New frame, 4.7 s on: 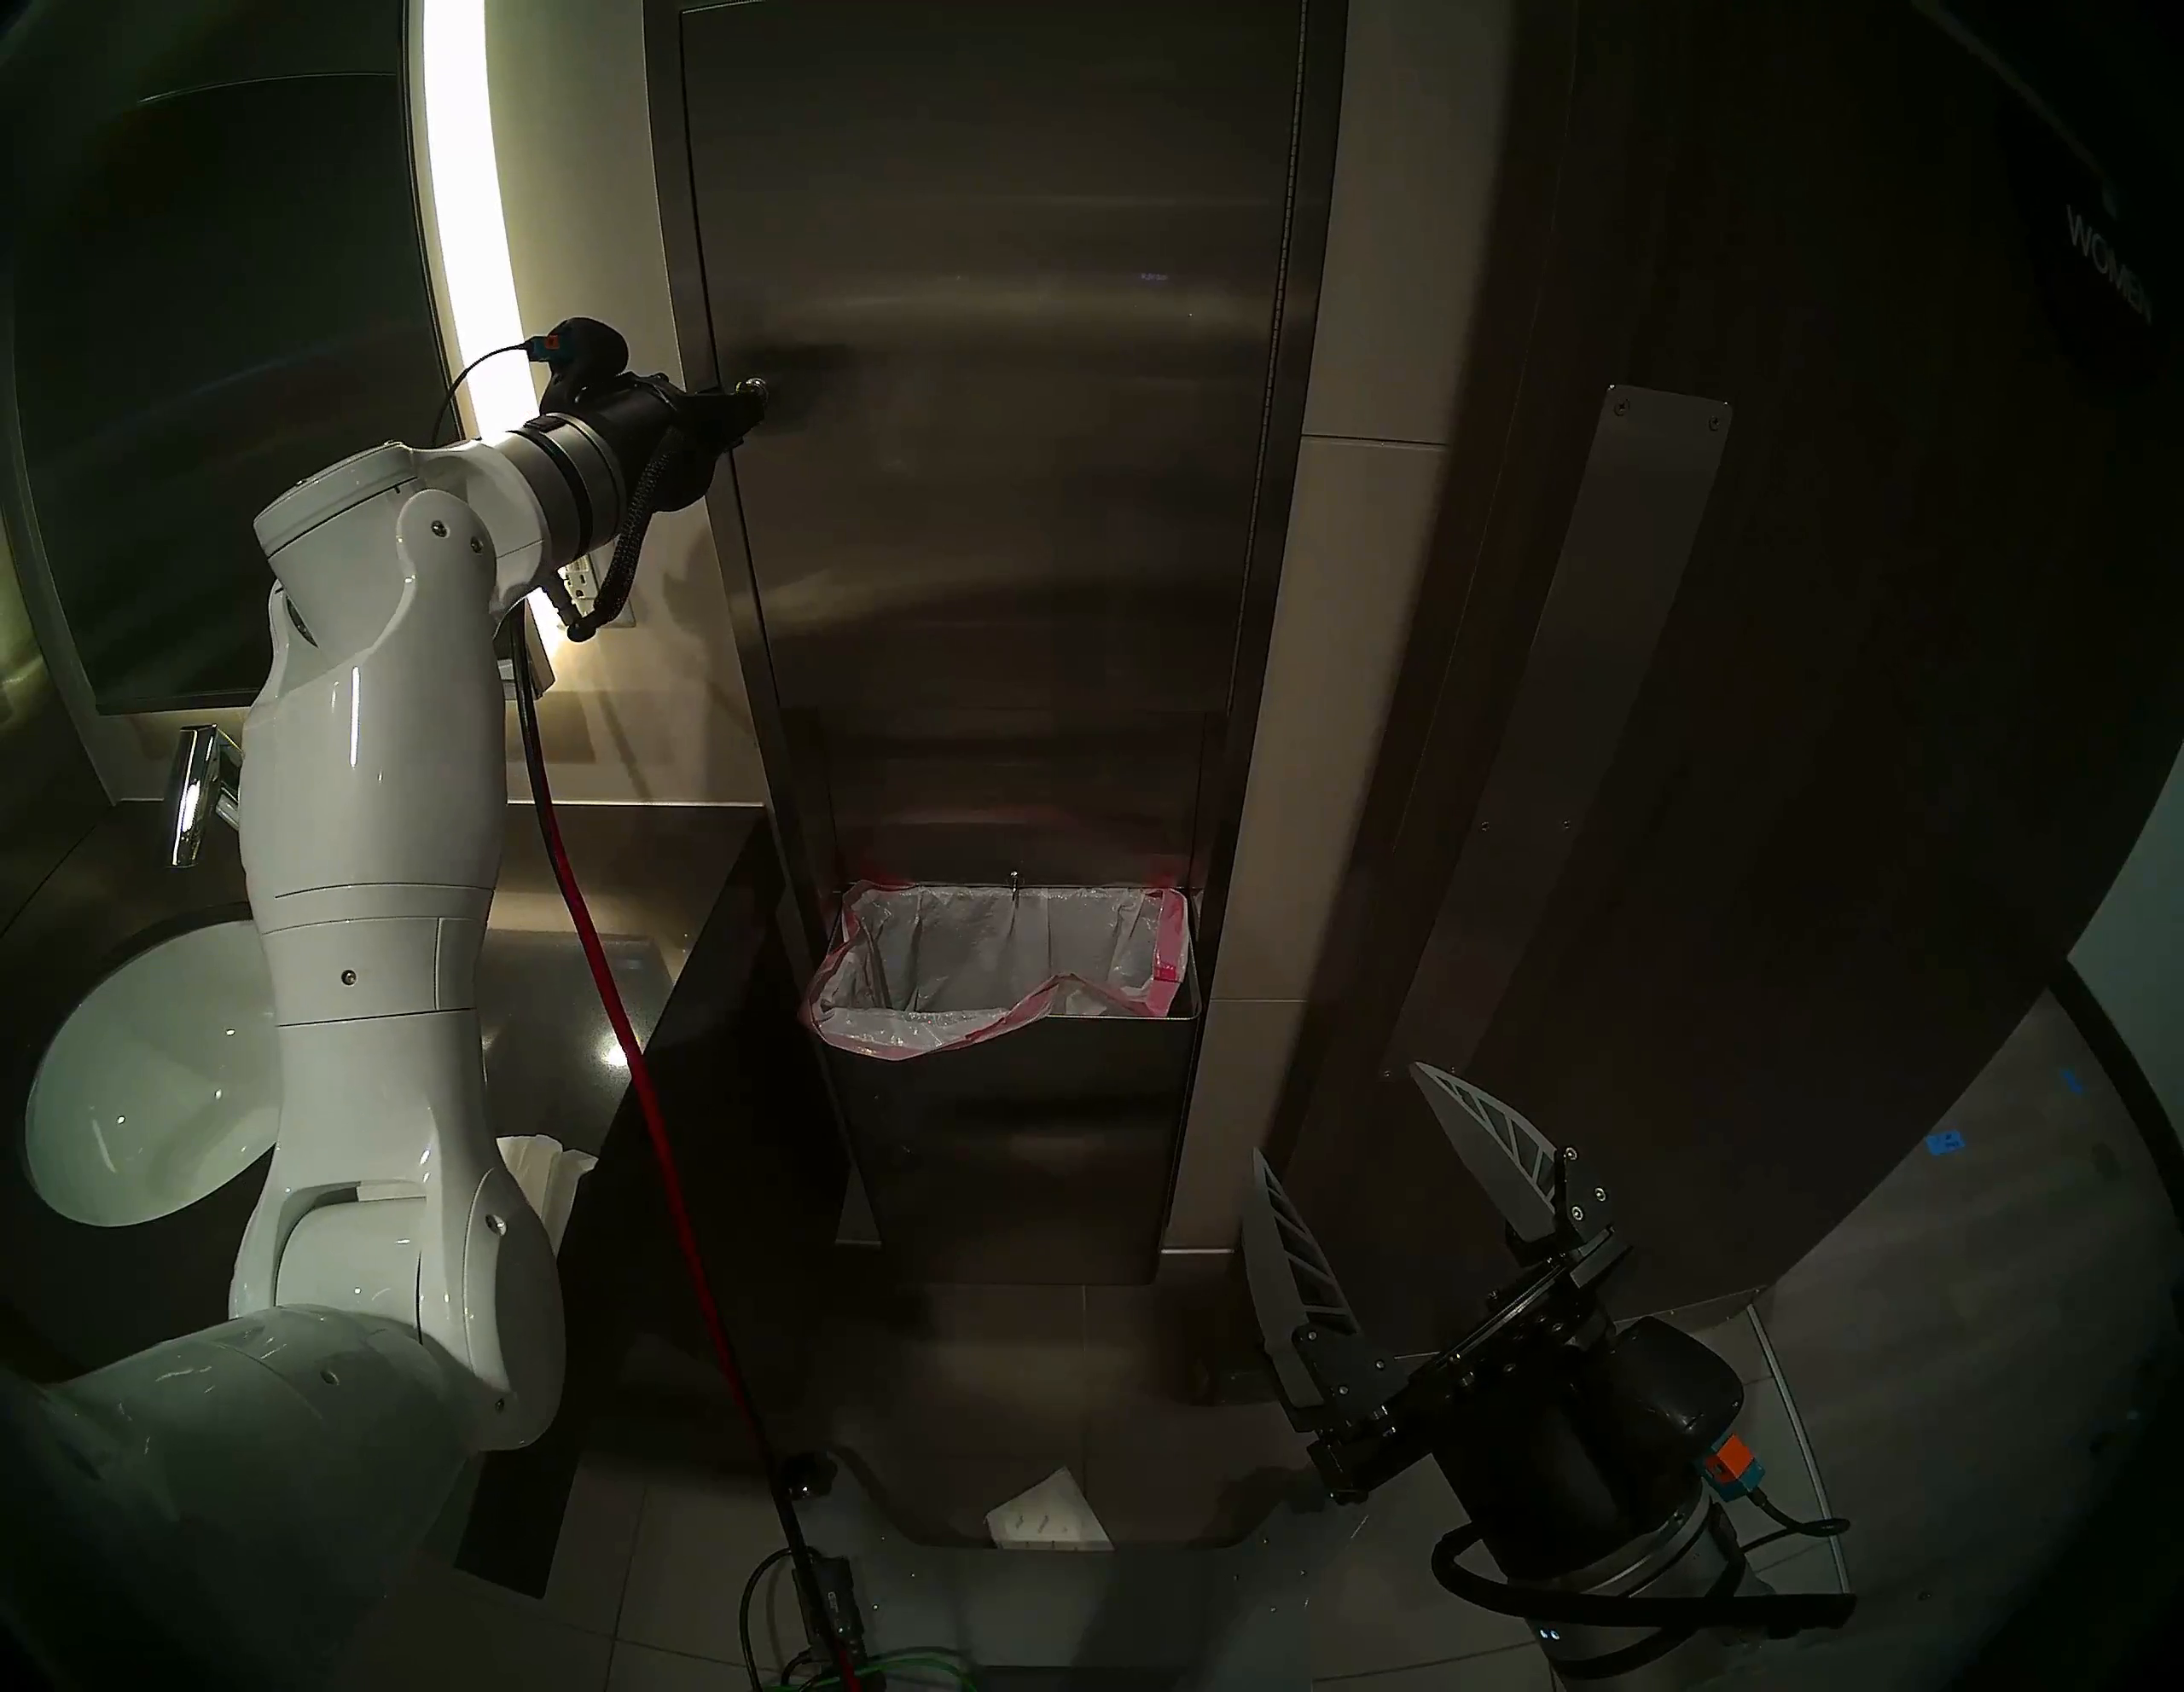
robot's left gripper: (717, 408)/(720, 407) (721, 410)/(723, 407) (731, 406)/(732, 402) (736, 400)/(737, 396) (762, 381)/(778, 286) (771, 381)/(792, 269) (995, 46)/outside outside (548, 312)/(627, 208) (489, 538)/(571, 451) (520, 606)/(617, 532)

